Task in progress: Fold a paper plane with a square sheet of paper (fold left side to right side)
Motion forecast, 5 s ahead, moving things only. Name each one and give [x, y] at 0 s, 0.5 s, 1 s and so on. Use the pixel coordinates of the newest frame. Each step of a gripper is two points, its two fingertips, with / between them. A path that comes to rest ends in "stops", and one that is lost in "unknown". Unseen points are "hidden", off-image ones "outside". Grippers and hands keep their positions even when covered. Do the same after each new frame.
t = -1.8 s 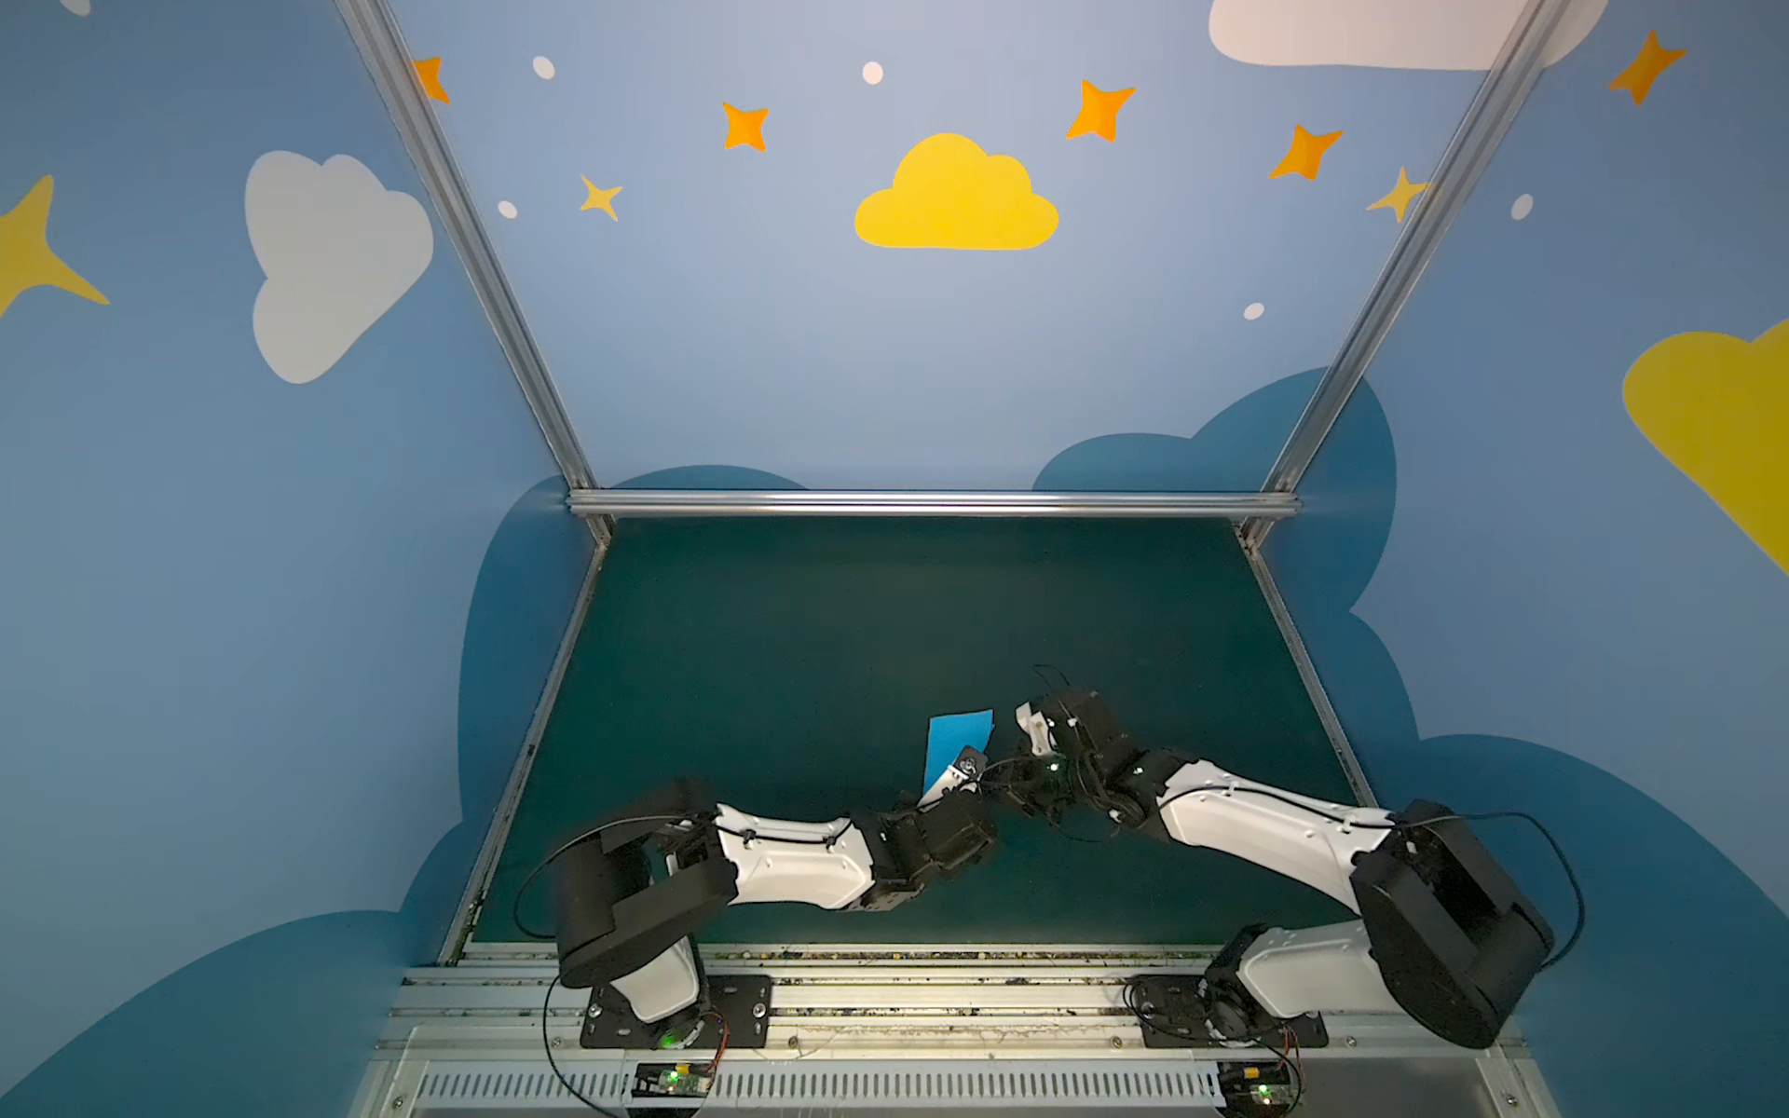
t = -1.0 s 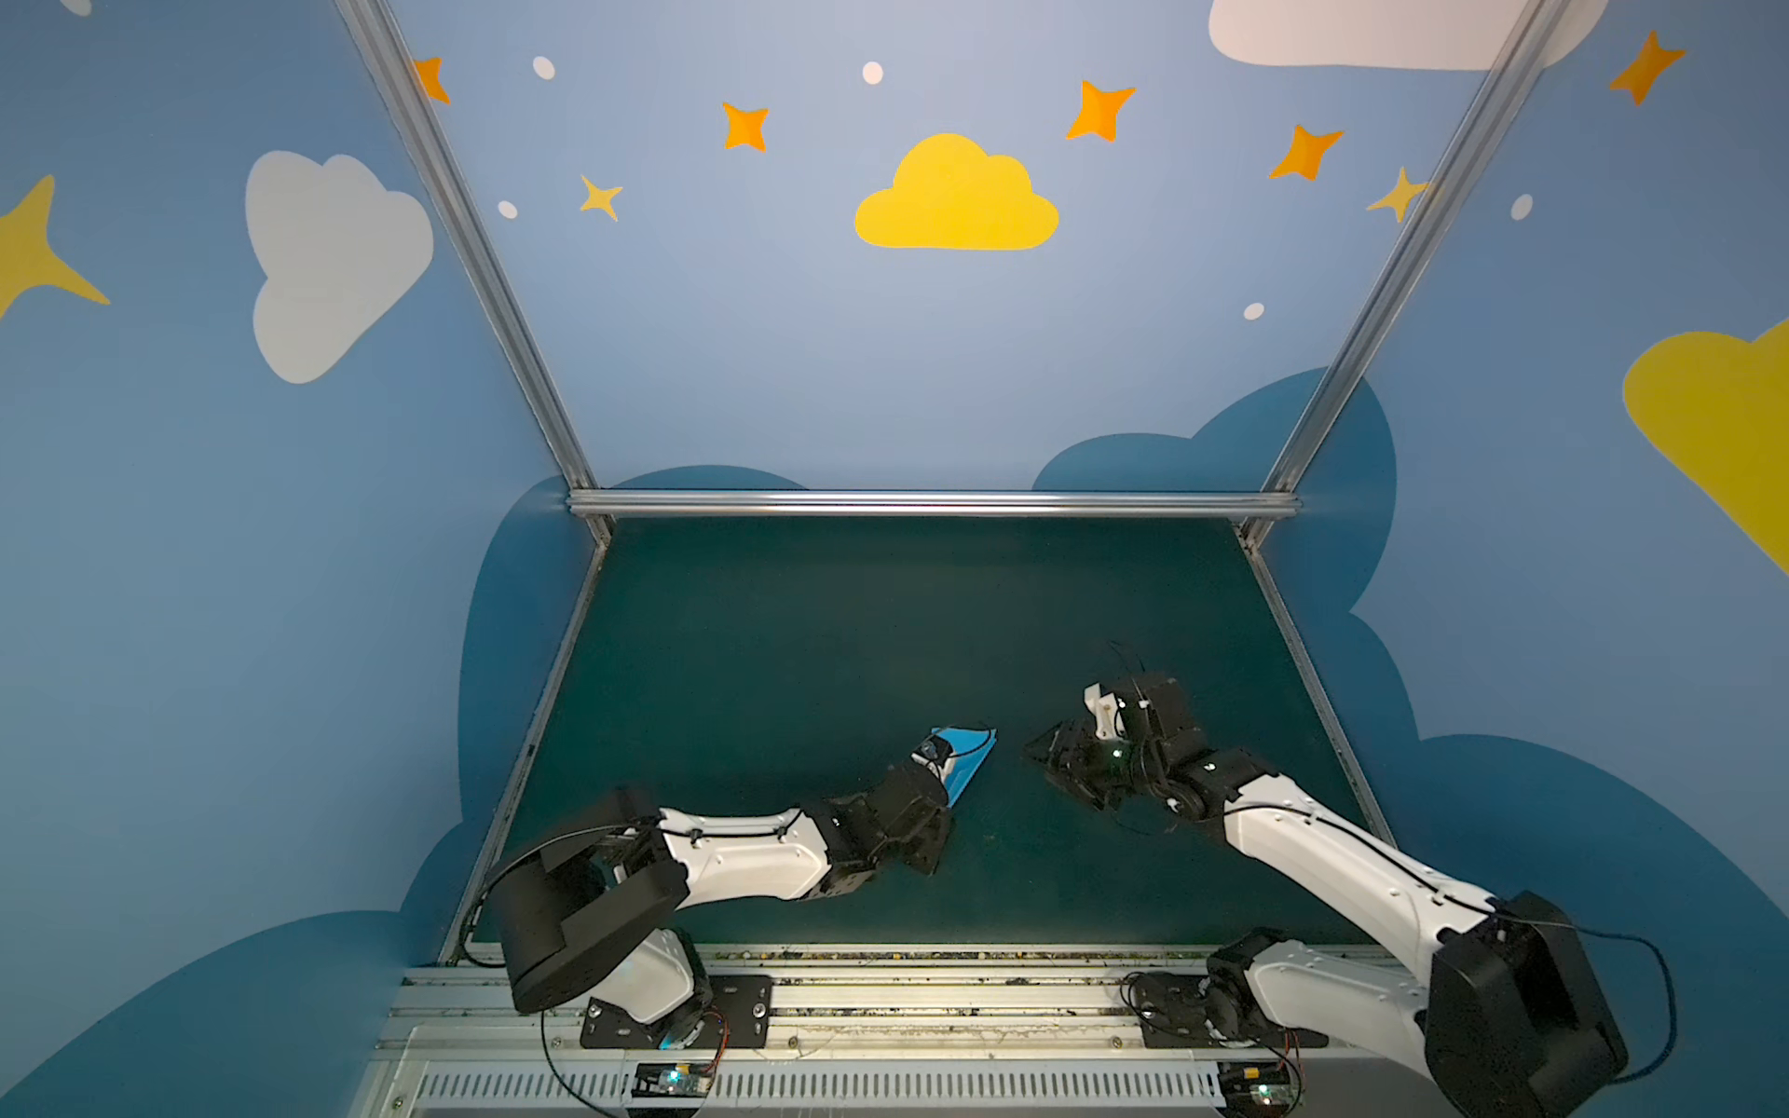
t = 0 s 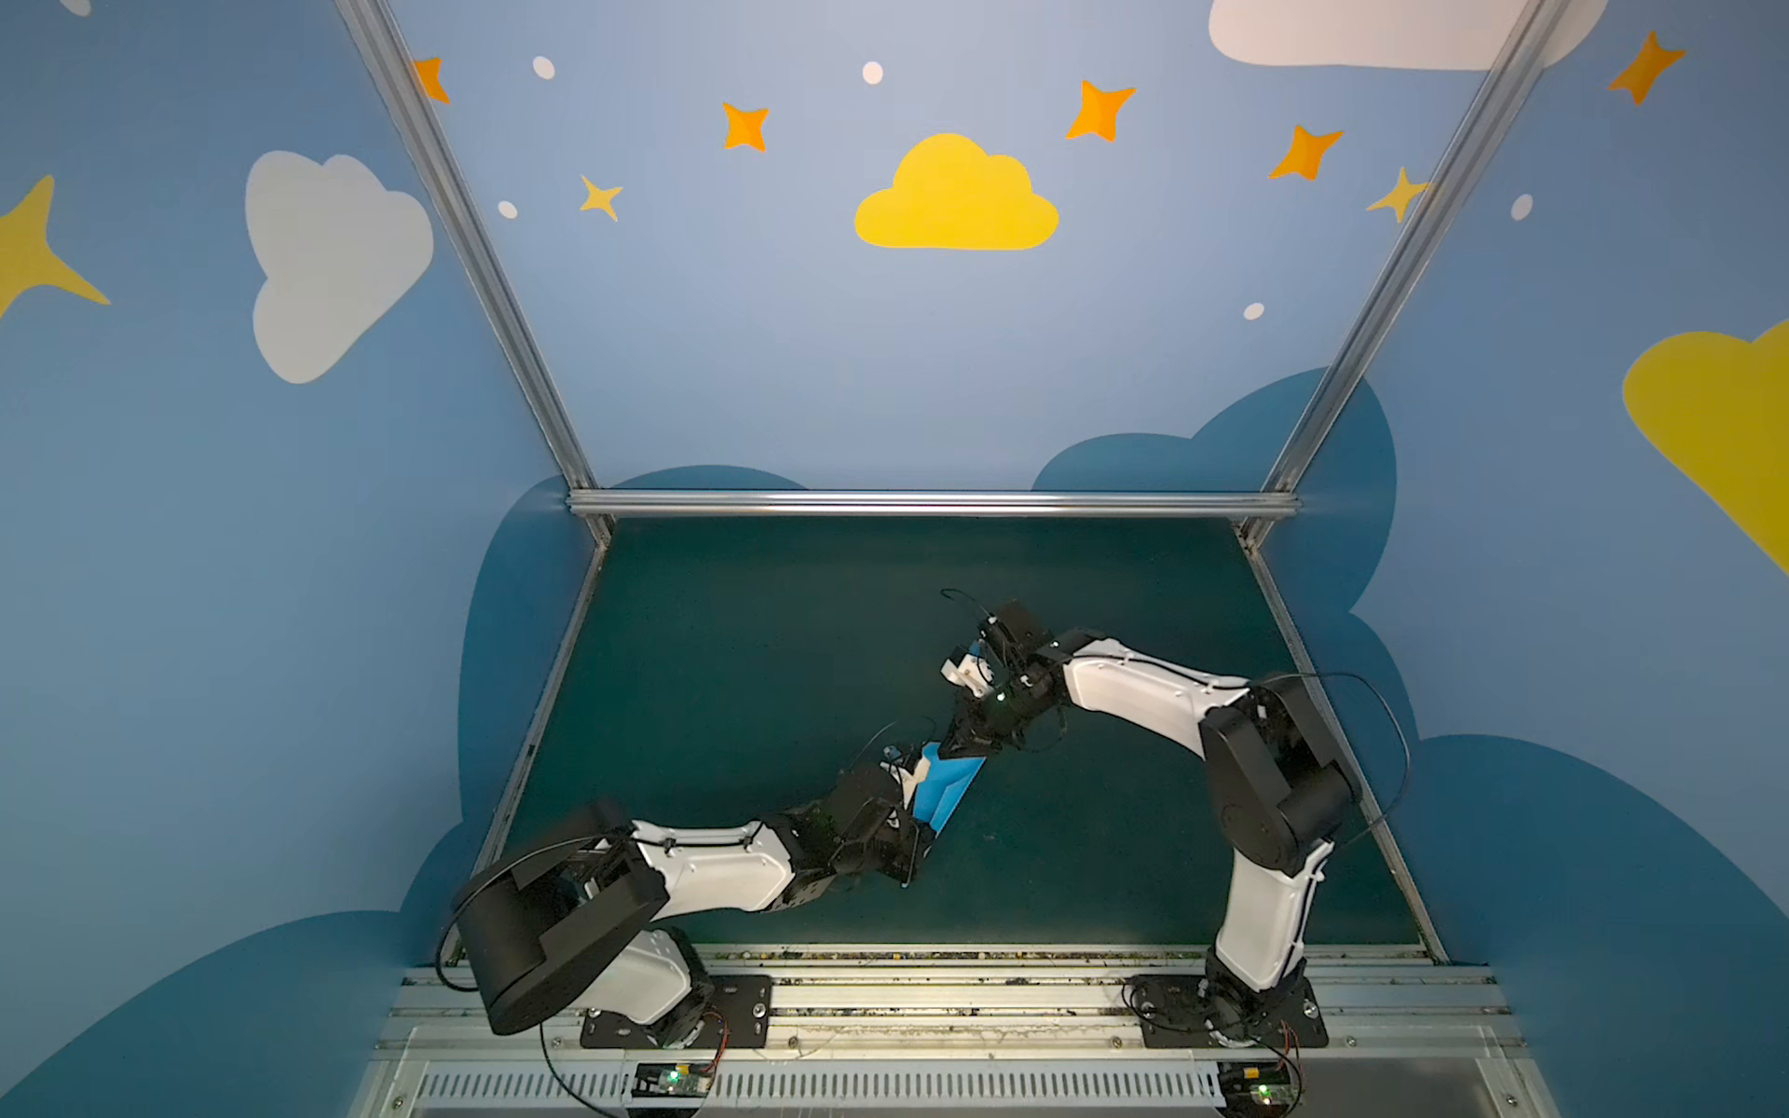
right gripper: [945, 746]/[964, 755] [941, 758]/[959, 765] [940, 765]/[957, 771] [941, 766]/[957, 772] [934, 780]/[946, 787] [927, 794]/[936, 802] stops

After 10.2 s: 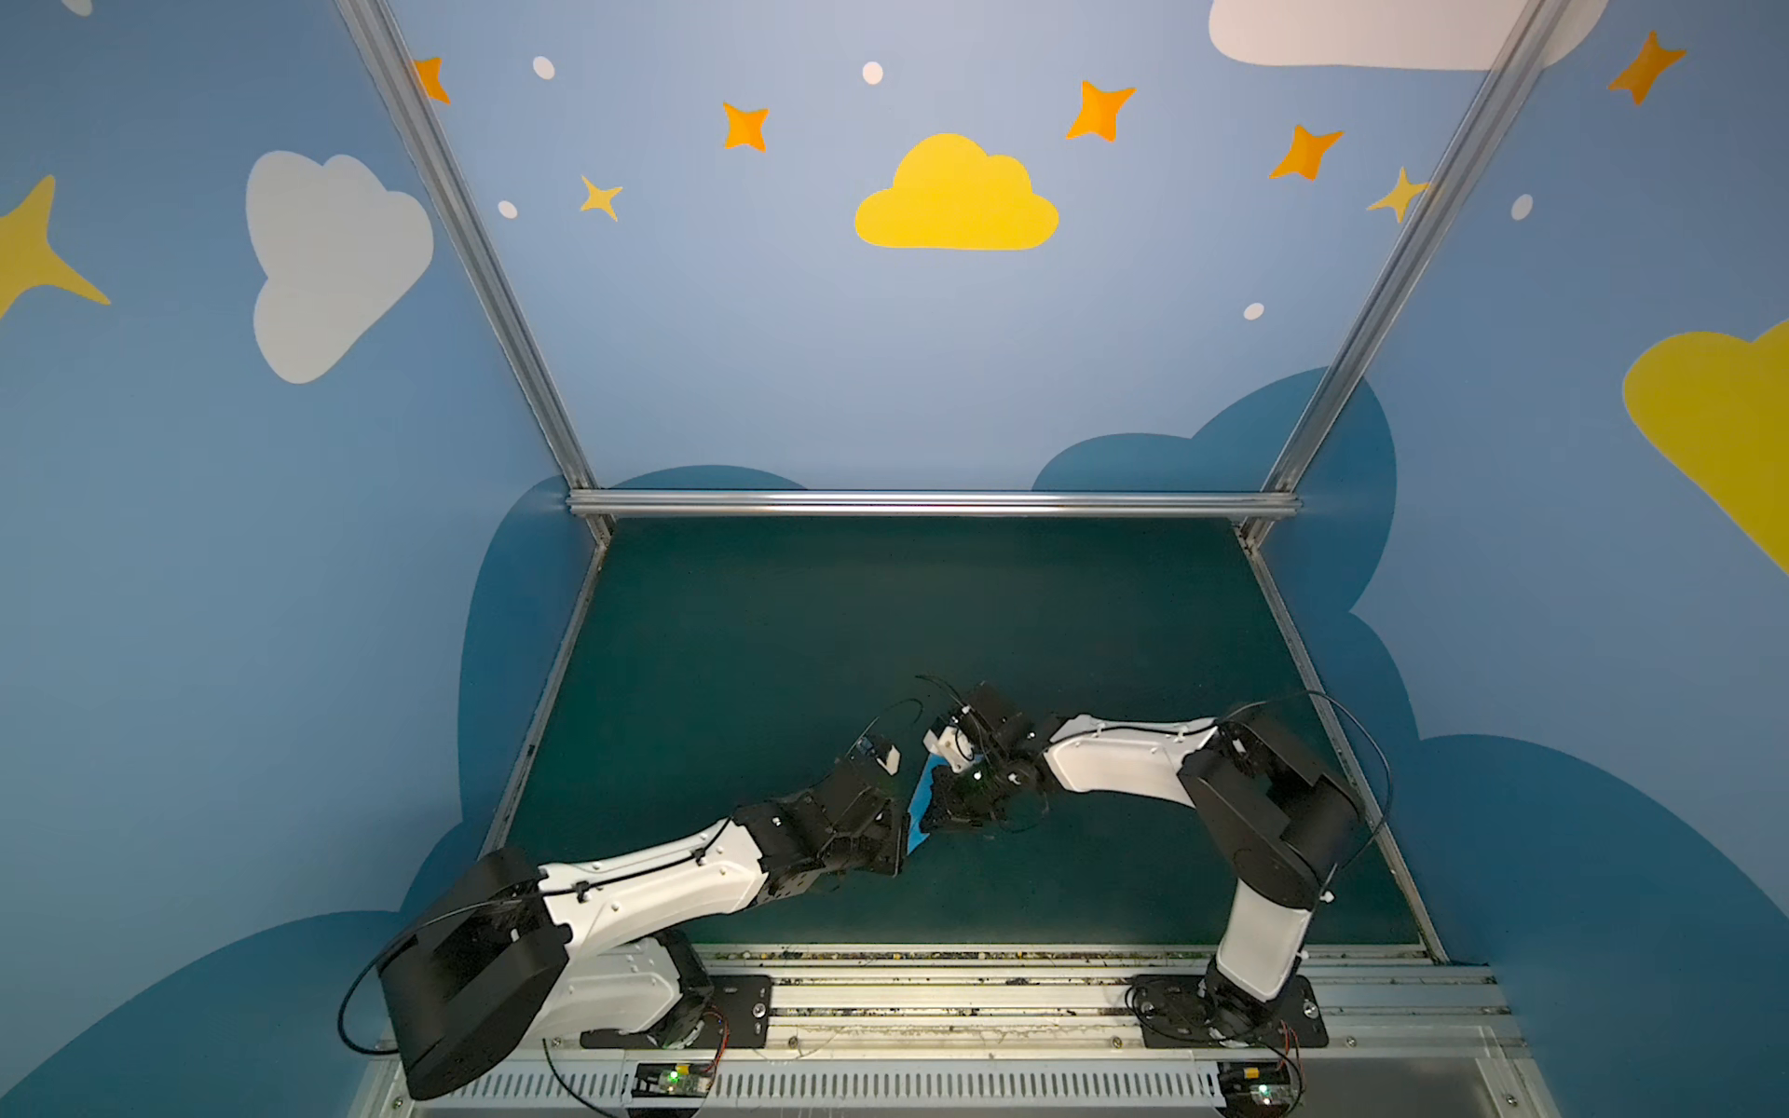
left gripper: [903, 833]/[894, 869] [910, 846]/[904, 861] [920, 844]/[914, 855] [918, 844]/[913, 855] [917, 844]/[912, 855] [905, 855]/[899, 866] [892, 867]/[887, 878] [909, 854]/[903, 865] [925, 841]/[920, 852] [906, 852]/[900, 864] [886, 872]/[881, 883]

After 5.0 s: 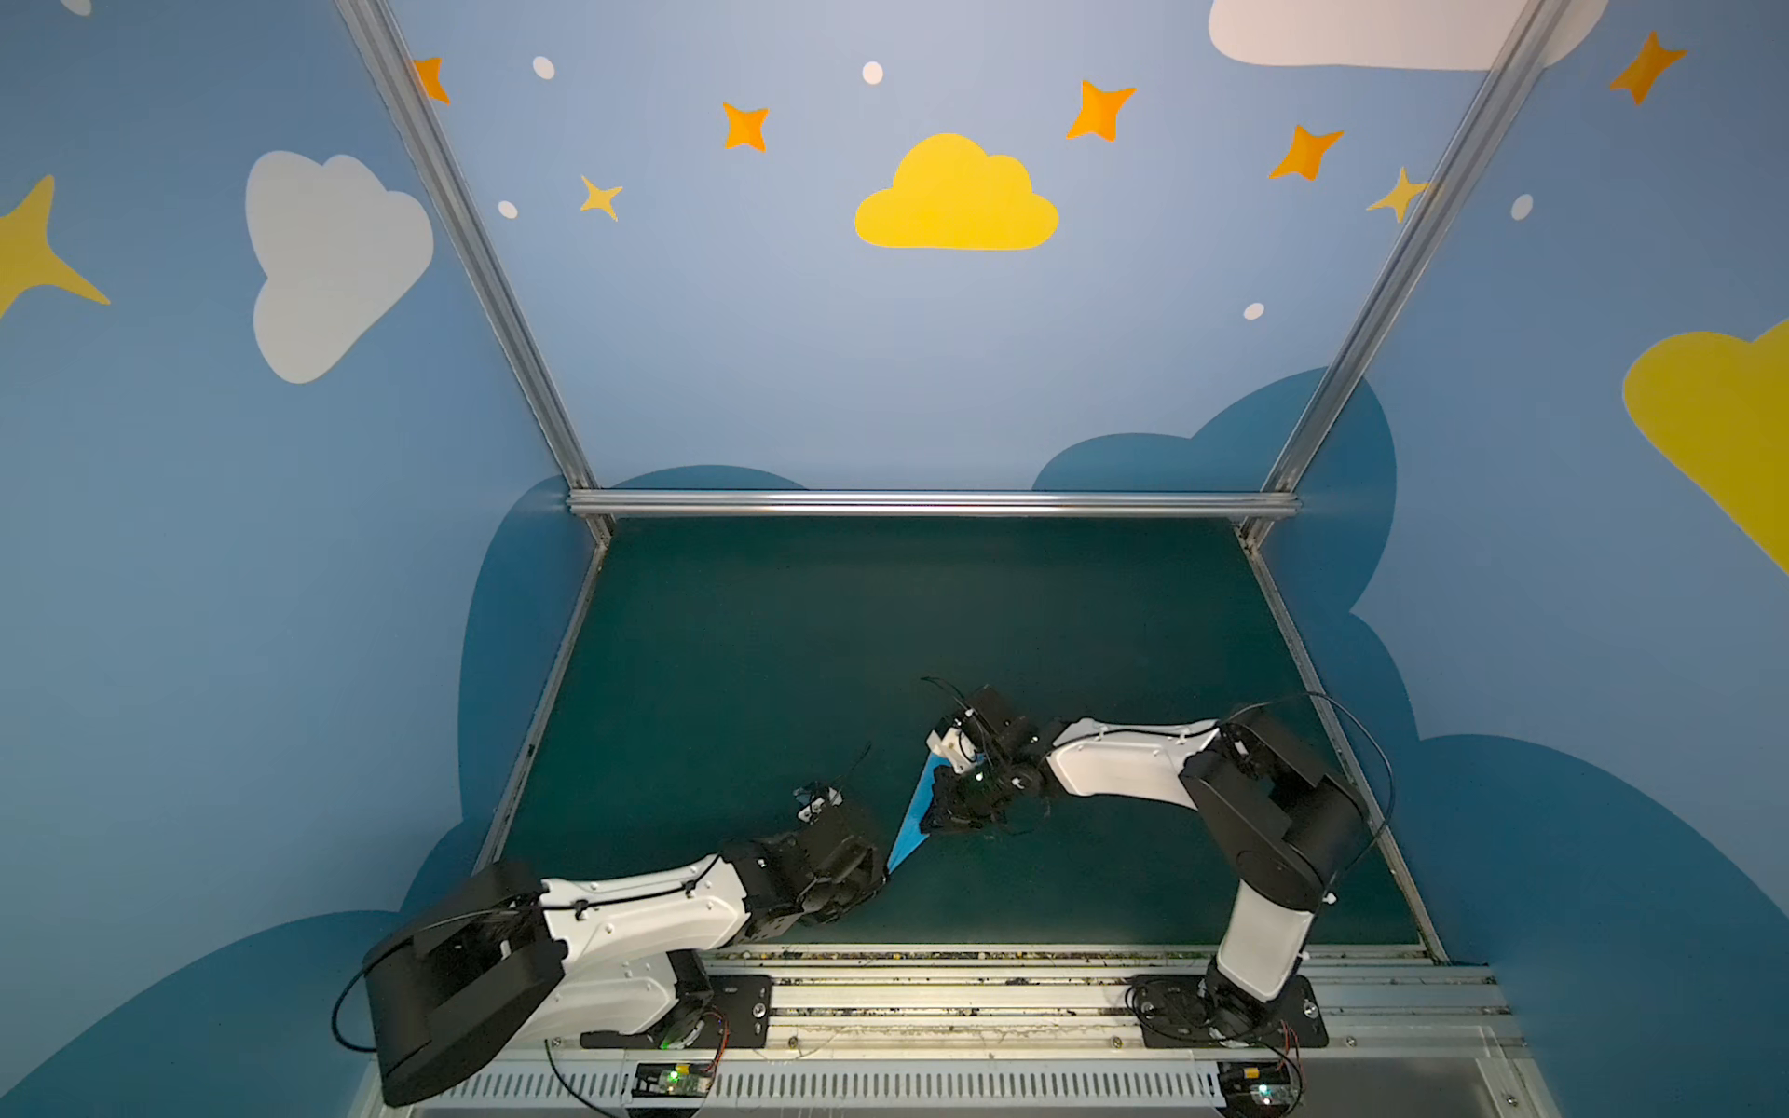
left gripper: [886, 872]/[881, 883] [907, 851]/[901, 862] [911, 849]/[906, 860] [903, 851]/[898, 862] [893, 853]/[888, 864] [883, 855]/[878, 866] [895, 851]/[889, 862] [906, 846]/[900, 857] stops

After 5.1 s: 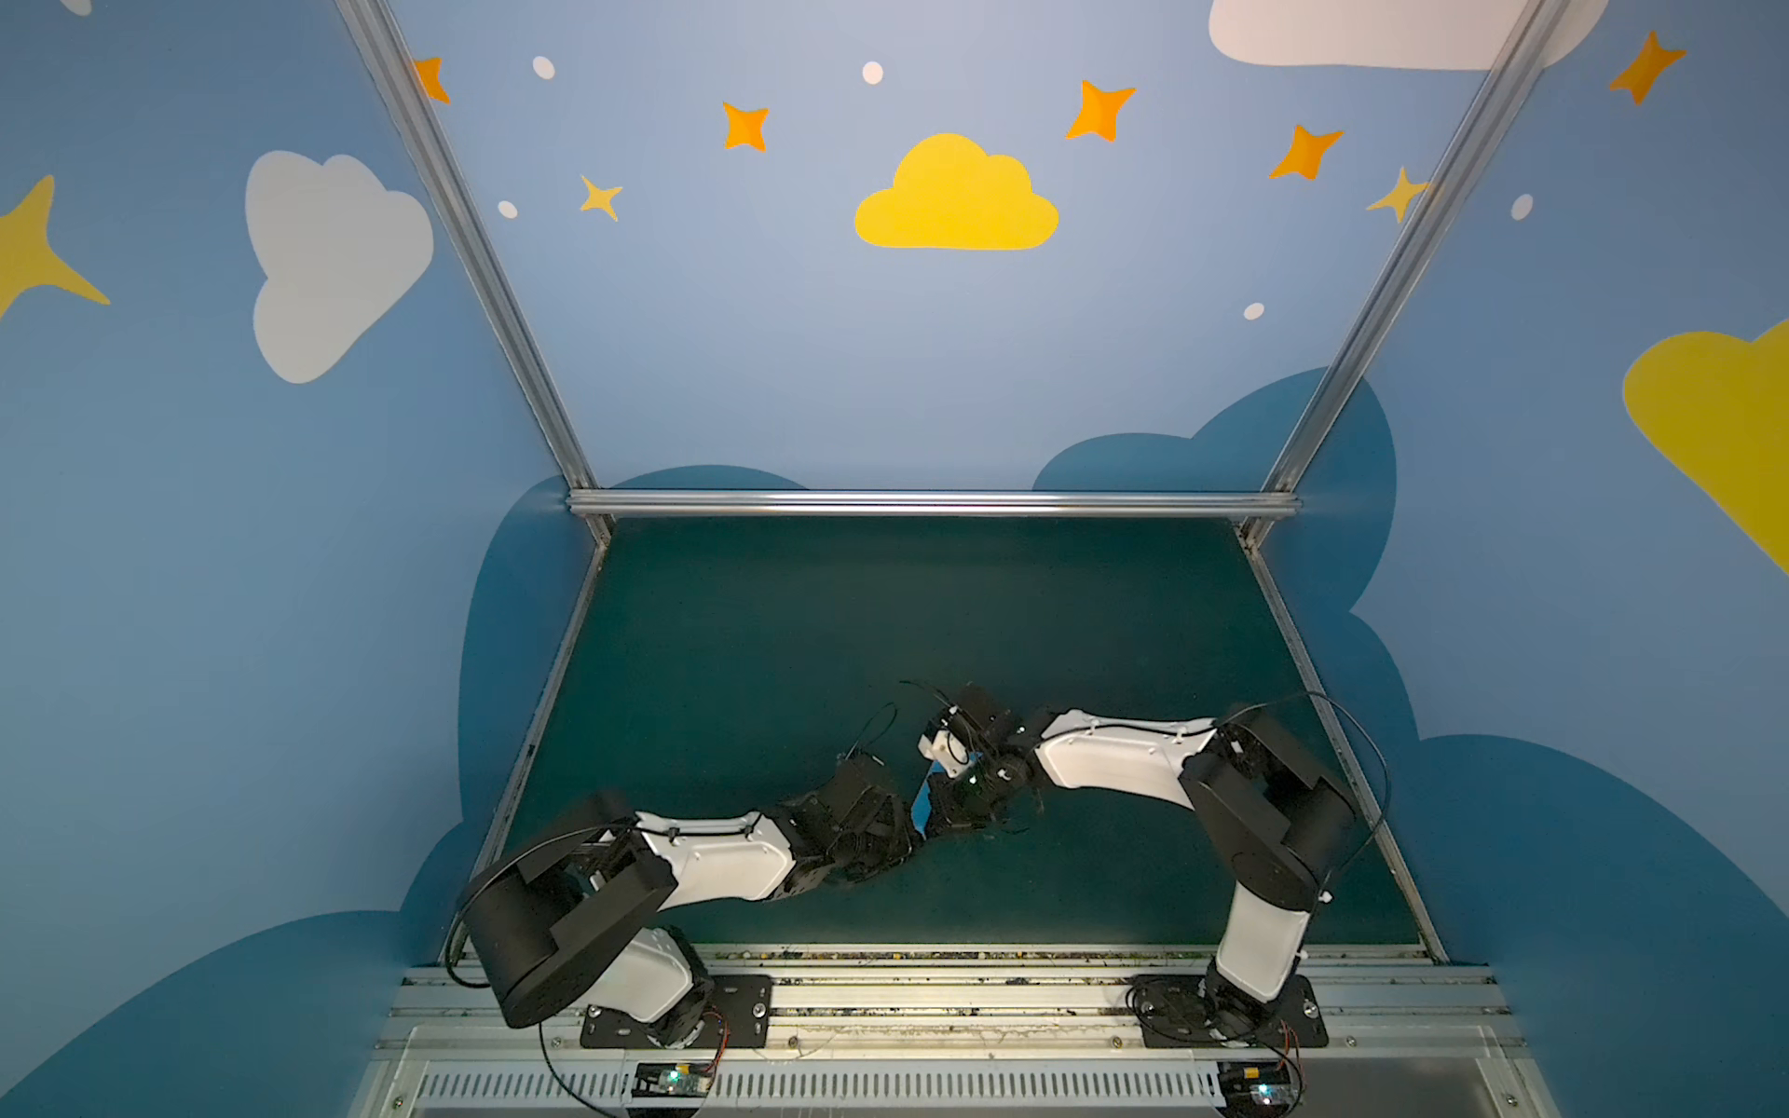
right gripper: [928, 825]/[936, 830] [944, 810]/[952, 817] [962, 794]/[970, 802] [997, 768]/[1005, 776] [998, 769]/[1006, 777] [960, 796]/[969, 802] [928, 819]/[936, 825] [943, 810]/[951, 816] [959, 800]/[968, 808] [971, 792]/[980, 800] [976, 787]/[984, 795]

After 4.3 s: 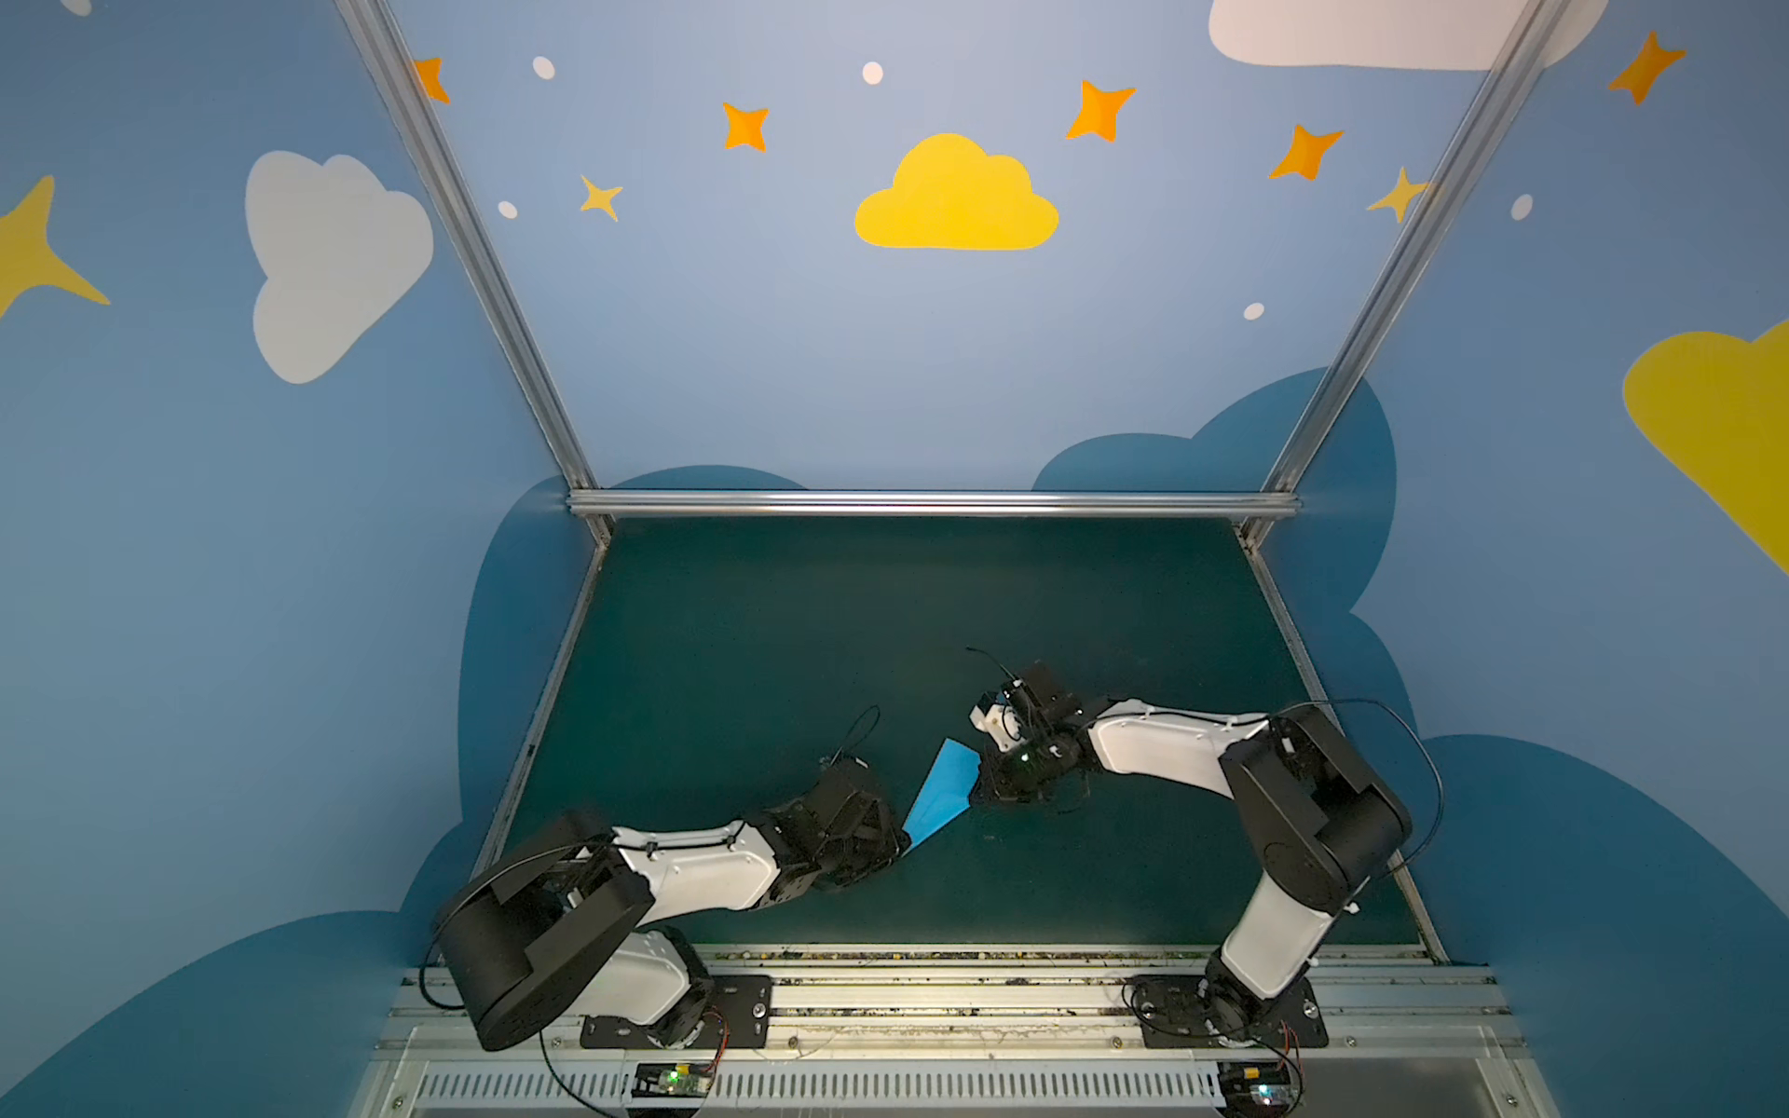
left gripper: [906, 841]/[900, 852] [902, 839]/[897, 850] [899, 837]/[894, 848] [914, 813]/[908, 825] [916, 827]/[910, 838] [915, 837]/[910, 848] [906, 847]/[900, 858] [897, 854]/[891, 865] [892, 859]/[886, 871] [874, 867]/[869, 878] [865, 865]/[859, 876]

